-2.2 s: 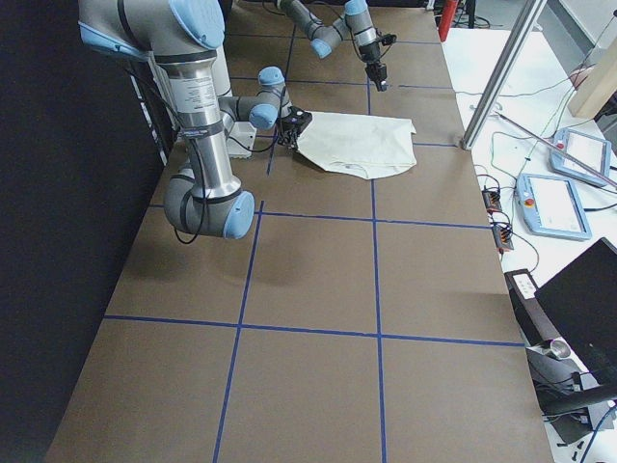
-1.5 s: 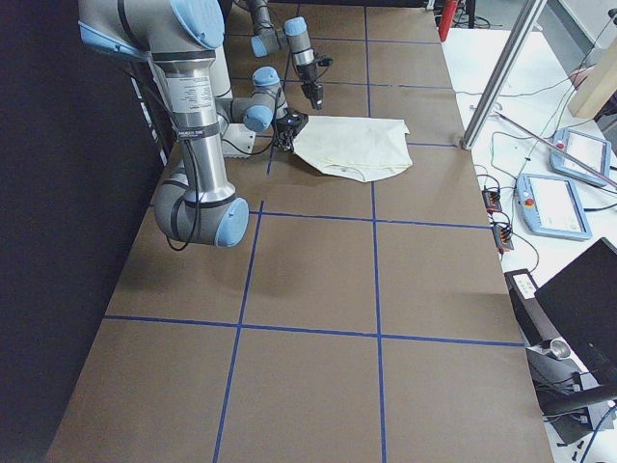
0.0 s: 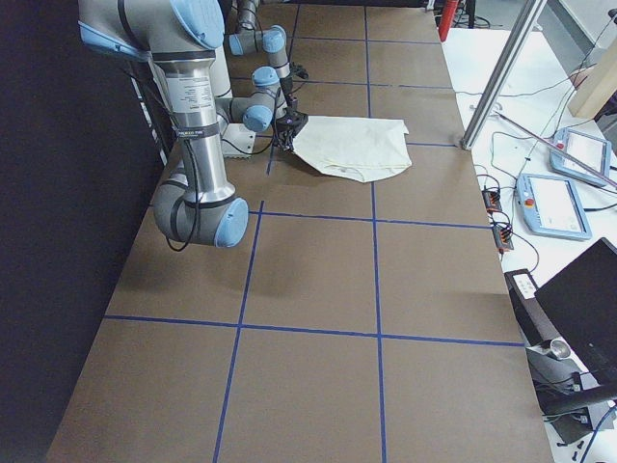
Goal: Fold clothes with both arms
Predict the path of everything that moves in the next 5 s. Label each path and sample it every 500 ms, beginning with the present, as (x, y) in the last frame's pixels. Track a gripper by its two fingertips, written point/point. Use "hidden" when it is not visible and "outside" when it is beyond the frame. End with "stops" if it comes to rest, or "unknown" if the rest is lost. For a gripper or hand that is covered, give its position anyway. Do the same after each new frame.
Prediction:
white cloth garment: (354, 147) (354, 147) (351, 146) (343, 144) (335, 142) (340, 144) (345, 146) stops
robot's left gripper: (289, 115)/(293, 118) (288, 115)/(292, 118) (290, 117)/(290, 117) (287, 107)/(287, 107) (274, 92)/(274, 92) (298, 81)/(299, 81) (339, 91)/(339, 91) (358, 100)/(358, 100) (371, 105)/(371, 105) (369, 96)/(369, 96) (360, 97)/(360, 97)
robot's right gripper: (291, 151)/(291, 151) (291, 151)/(291, 151) (291, 151)/(291, 151) (290, 147)/(290, 148) (280, 134)/(279, 135) (301, 124)/(301, 125) (342, 141)/(342, 141) (362, 151)/(361, 152) (367, 161)/(366, 161) stops

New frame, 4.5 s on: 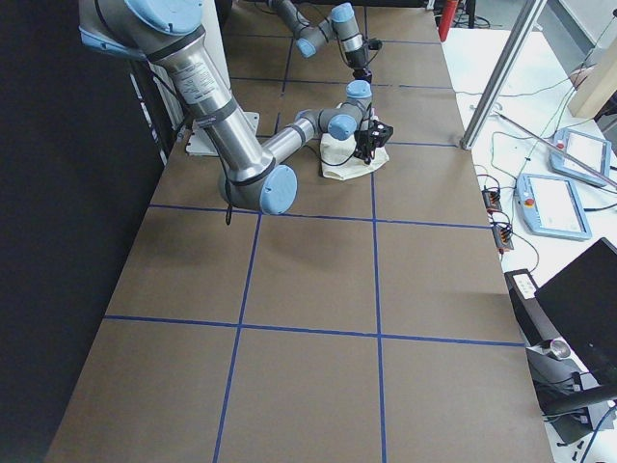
robot's left gripper: (368, 95)/(368, 95) (360, 98)/(360, 98) (349, 113)/(349, 113) (339, 122)/(339, 122) (312, 118)/(312, 118) (307, 108)/(307, 108) (330, 111)/(330, 111) (344, 117)/(344, 117) (358, 114)/(358, 114) (373, 96)/(373, 97) (390, 55)/(390, 55)
robot's right gripper: (368, 163)/(367, 163) (368, 163)/(368, 163) (368, 162)/(368, 163) (368, 162)/(368, 162) (368, 161)/(368, 162) (370, 161)/(369, 162) (383, 153)/(374, 165) (379, 150)/(367, 168) (372, 149)/(361, 168) (380, 148)/(370, 168) (406, 180)/(402, 204)

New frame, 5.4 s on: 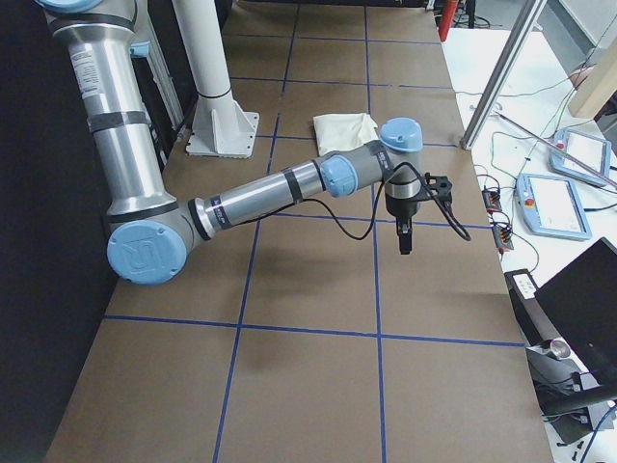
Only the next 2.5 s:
robot's left gripper: (398, 11)/(398, 11) outside outside outside outside outside
robot's right gripper: (404, 222)/(406, 248) (372, 271)/(375, 303) (358, 286)/(359, 320) (353, 287)/(353, 320) (355, 284)/(356, 318) (357, 278)/(360, 311)

